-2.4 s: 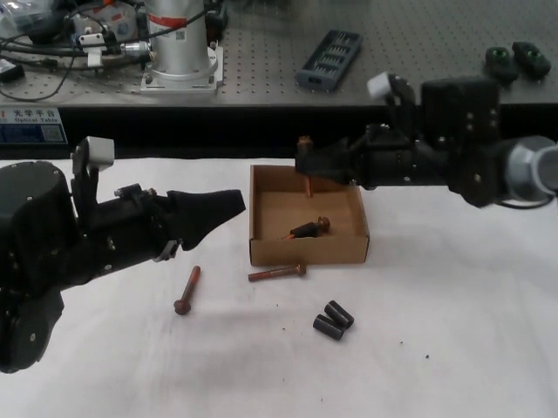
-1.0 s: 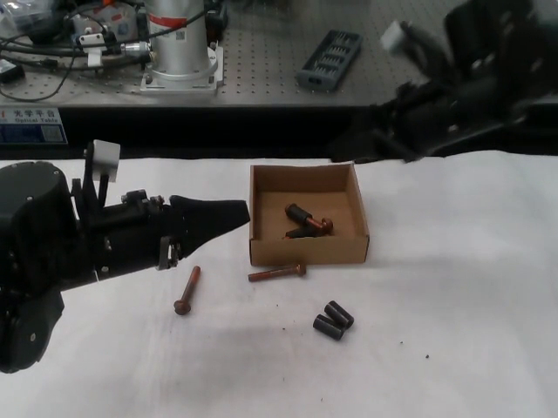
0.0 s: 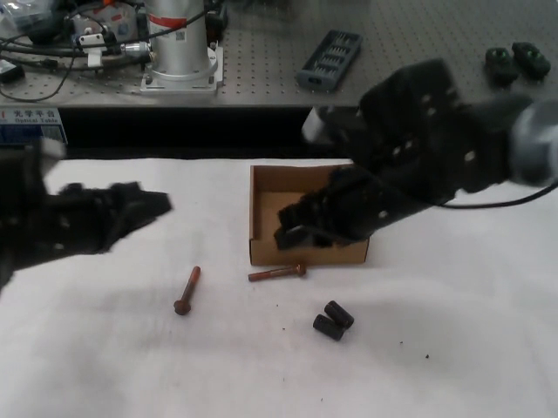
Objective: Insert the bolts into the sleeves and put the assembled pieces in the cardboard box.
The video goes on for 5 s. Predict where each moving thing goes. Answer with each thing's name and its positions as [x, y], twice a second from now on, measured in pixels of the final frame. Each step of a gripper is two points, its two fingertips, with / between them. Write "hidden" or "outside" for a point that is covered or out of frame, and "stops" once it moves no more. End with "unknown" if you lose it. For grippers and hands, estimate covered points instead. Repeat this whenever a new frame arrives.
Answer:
rusty bolt: [187, 292] [187, 292] [187, 292] [187, 292] [198, 293] hidden hidden hidden [241, 407] stops
robot's left gripper: [172, 223]/[184, 214] [76, 181]/[83, 174] [32, 186]/[43, 179] outside/[3, 212] outside/[4, 222] outside/[4, 222] [37, 217]/[50, 214] [43, 196]/[64, 196] [121, 224]/[140, 241] [184, 299]/[191, 336] [202, 358]/[196, 401]
robot's right gripper: [278, 246]/[294, 245] [189, 269]/[208, 268] [174, 256]/[200, 254] [175, 285]/[201, 284] [188, 298]/[208, 297] [210, 312]/[223, 308] [288, 353]/[298, 344] [254, 386]/[265, 372] [310, 396]/[327, 373] [370, 277]/[393, 276] [378, 323]/[398, 323]

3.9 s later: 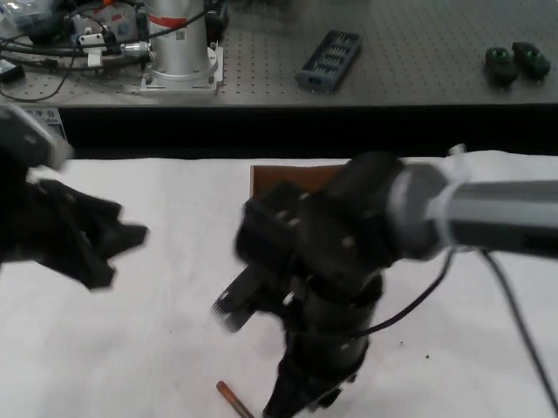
rusty bolt: [241, 407] [241, 407] [241, 407] [241, 407] hidden hidden hidden [236, 396] [227, 323] [199, 285] [166, 261]
robot's left gripper: [106, 213]/[127, 226] [164, 290]/[174, 324] [206, 344]/[203, 386] [223, 355]/[211, 396] [236, 396]/outside [249, 408]/outside outside [245, 402]/[245, 411] [240, 321]/[245, 327] [198, 308]/[204, 312] [151, 257]/[159, 259]
robot's right gripper: [300, 407]/[318, 382] [361, 290]/[384, 285] [377, 320]/[397, 320] [385, 344]/[405, 342] [381, 331]/[401, 329] [413, 333]/[432, 333] [415, 345]/[434, 344] [407, 339]/[425, 340] [374, 279]/[391, 271] [364, 313]/[379, 298] [337, 320]/[350, 303]

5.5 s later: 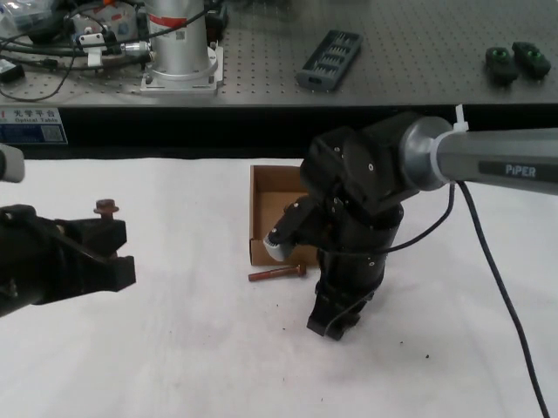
rusty bolt: [109, 237] [107, 231] [107, 231] [110, 224] [136, 202] [204, 233] [273, 264] [286, 266] [285, 255] [280, 236] [283, 228]
black sleeve: hidden hidden hidden hidden hidden hidden [335, 317] [323, 329] [314, 318] [309, 277] [310, 268]
black sleeve: [329, 327] [329, 327] [329, 327] [327, 330] [319, 339] [317, 341] stops
robot's left gripper: [106, 236]/[114, 237] [102, 229]/[110, 230] [102, 229]/[110, 230] [103, 229]/[111, 230] [125, 203]/[131, 201] [225, 214]/[229, 212] [310, 249]/[315, 248] [286, 268]/[291, 269] [284, 262]/[290, 263] [278, 242]/[283, 243] [278, 212]/[283, 213]
robot's right gripper: [337, 318]/[346, 305] [363, 320]/[373, 307] [351, 319]/[360, 306] [348, 318]/[354, 309] [336, 296]/[341, 291] [354, 324]/[360, 319] [340, 323]/[345, 317] [319, 337]/[322, 331] [311, 323]/[314, 318] [304, 274]/[307, 269] [313, 269]/[316, 265]

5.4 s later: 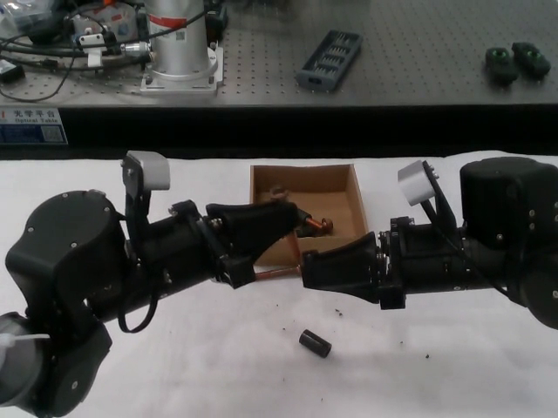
rusty bolt: [288, 224] [286, 226] [284, 229] [285, 234] [301, 286] [305, 237] [309, 187] [311, 178] [312, 196] [313, 211] [313, 211]
black sleeve: [313, 268] [304, 276] [297, 282] [297, 283] [299, 279] [303, 228] [308, 178] [310, 170] [311, 190] [312, 206] [312, 206]
robot's left gripper: [289, 218]/[293, 220] [272, 209]/[276, 210] [286, 227]/[290, 229] [286, 234]/[289, 235] [279, 239]/[287, 241] [186, 212]/[201, 205] [182, 242]/[195, 238] [201, 247]/[216, 251] [234, 241]/[249, 253] [255, 288]/[264, 310] [256, 273]/[260, 297]
robot's right gripper: [310, 274]/[312, 270] [297, 285]/[299, 281] [297, 285]/[299, 281] [296, 286]/[297, 282] [296, 281]/[297, 277] [303, 221]/[305, 218] [295, 174]/[301, 174] [308, 187]/[330, 188] [343, 175]/[362, 173] [381, 214]/[396, 211] [406, 263]/[422, 260]

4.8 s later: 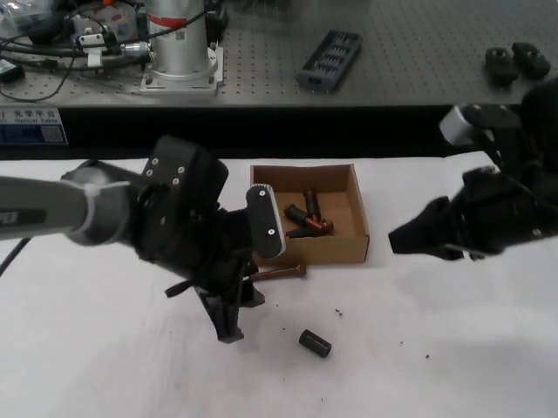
rusty bolt: [279, 273] [279, 273] [279, 273] [279, 279] [278, 284] [273, 292] [269, 301] [269, 304] [259, 297] [232, 253] [215, 269]
robot's left gripper: [251, 283]/[256, 307] [261, 274]/[264, 296] [294, 277]/[296, 299] [284, 266]/[286, 288] [285, 273]/[286, 292] [275, 295]/[275, 301] [271, 302]/[271, 314] [267, 309]/[267, 315] [262, 309]/[263, 315] [244, 257]/[248, 261] [215, 265]/[221, 268]
robot's right gripper: [400, 244]/[416, 240] [410, 280]/[425, 277] [407, 284]/[422, 281] [411, 296]/[426, 292] [409, 293]/[422, 289] [409, 294]/[422, 290] [407, 295]/[420, 291] [404, 296]/[417, 292] [405, 298]/[418, 294] [423, 308]/[433, 303] [357, 331]/[370, 322]

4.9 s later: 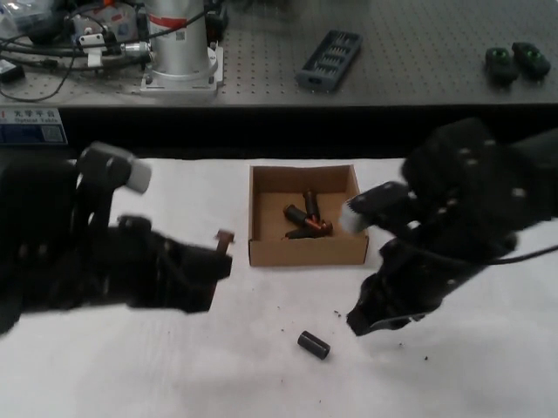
rusty bolt: [215, 267] [213, 276] [147, 228] [122, 210] [145, 222] [221, 222] [279, 225] [319, 227] [318, 218] [317, 210] [321, 214]
black sleeve: [314, 346] [314, 346] [314, 346] hidden [300, 341] [337, 305] [328, 311] [313, 321] [323, 299] [332, 281] [334, 280]
robot's left gripper: [219, 254]/[225, 257] [211, 276]/[217, 277] [137, 222]/[143, 222] [110, 201]/[116, 201] [129, 222]/[135, 222] [211, 245]/[216, 244] [313, 221]/[316, 219] [318, 226]/[321, 226] [301, 217]/[305, 217] [317, 210]/[321, 211] [323, 214]/[327, 215]
robot's right gripper: [360, 322]/[373, 314] [335, 322]/[347, 310] [324, 347]/[335, 333] [300, 353]/[311, 339] [311, 348]/[316, 342] [356, 315]/[362, 309] [326, 333]/[331, 328] [314, 342]/[317, 336] [335, 298]/[338, 293] [334, 299]/[336, 294] [337, 294]/[340, 289]

